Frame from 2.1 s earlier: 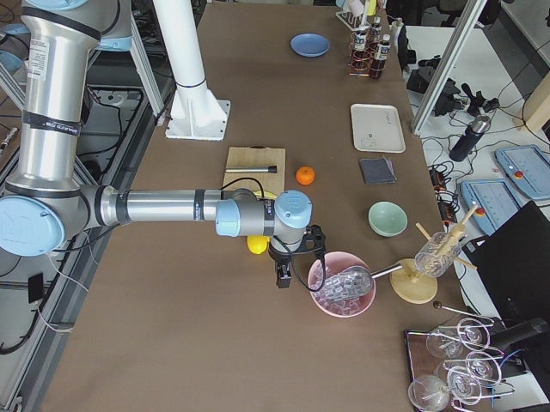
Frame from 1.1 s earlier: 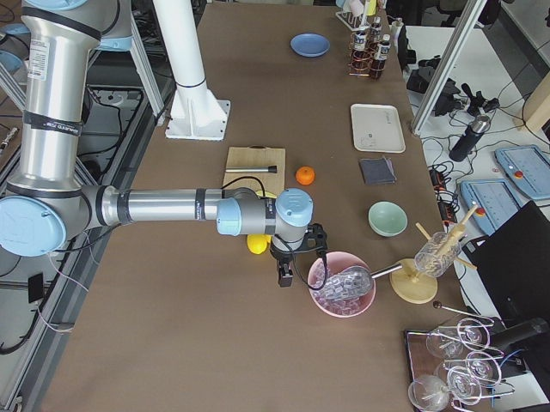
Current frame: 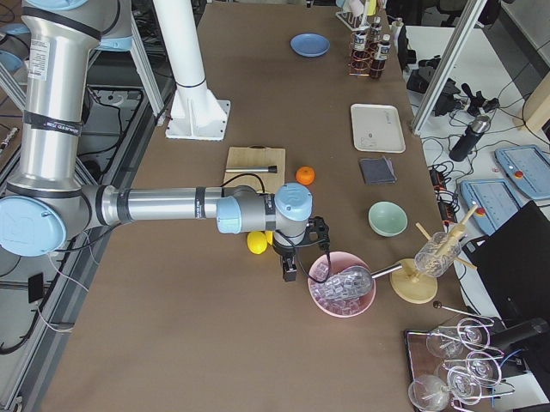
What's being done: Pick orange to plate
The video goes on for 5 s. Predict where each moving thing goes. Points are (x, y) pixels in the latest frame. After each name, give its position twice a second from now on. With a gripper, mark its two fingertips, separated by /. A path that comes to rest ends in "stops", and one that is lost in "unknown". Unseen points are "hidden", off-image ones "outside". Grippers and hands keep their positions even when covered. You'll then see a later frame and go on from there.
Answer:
blue plate: (309, 45) (309, 45) (309, 45) (309, 45) (309, 45) (308, 57) (307, 71) (301, 87) (288, 106) (280, 118) (280, 120)
left gripper: (290, 281)/(290, 271) (289, 280)/(289, 271) (289, 280)/(289, 271) (289, 280)/(289, 271) (289, 281)/(289, 272) (295, 255)/(295, 246) (303, 224)/(303, 216) (308, 200)/(308, 192) (308, 187)/(308, 178) (308, 178)/(308, 168) (308, 175)/(308, 165)
right gripper: outside outside (309, 37)/(309, 33) (309, 38)/(309, 35) (309, 39)/(309, 37) (306, 49)/(306, 47) (303, 61)/(303, 58) (296, 75)/(296, 72) (283, 94)/(283, 91) (276, 105)/(276, 103) (276, 106)/(276, 104)

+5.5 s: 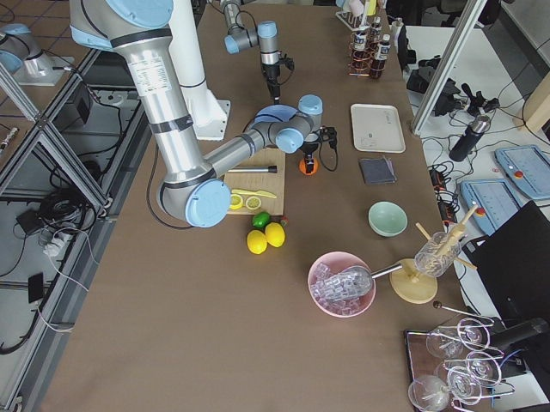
orange: (308, 166) (293, 140) (277, 117) stops
left gripper: (308, 172)/(308, 161) (292, 146)/(292, 137) (276, 122)/(276, 113) (274, 123)/(274, 115) (272, 125)/(272, 116) (273, 126)/(273, 117) (275, 127)/(275, 117) (291, 147)/(292, 136) (311, 179)/(314, 168) (318, 215)/(321, 204) (307, 255)/(309, 243)
right gripper: (277, 107)/(277, 105) (287, 88)/(287, 84) (297, 69)/(297, 65) (297, 68)/(297, 64) (298, 67)/(298, 62) (298, 66)/(298, 62) (299, 67)/(299, 63) (298, 54)/(298, 50) (298, 34)/(298, 30) (296, 20)/(296, 16) (293, 15)/(293, 11)

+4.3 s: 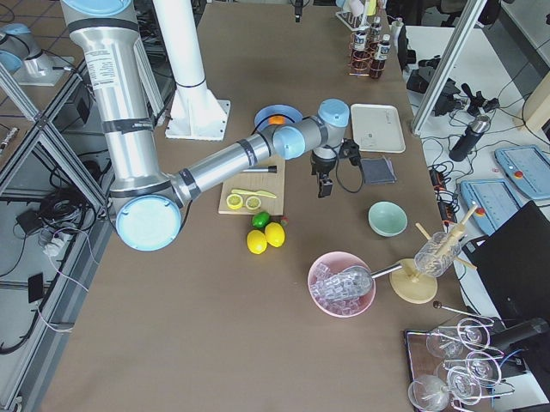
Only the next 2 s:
left gripper: (323, 197)/(327, 187) (312, 238)/(315, 227) (301, 279)/(302, 266) (297, 290)/(299, 277) (296, 292)/(297, 279)
right gripper: (297, 22)/(297, 18) (294, 17)/(294, 13) (291, 11)/(291, 8) stops

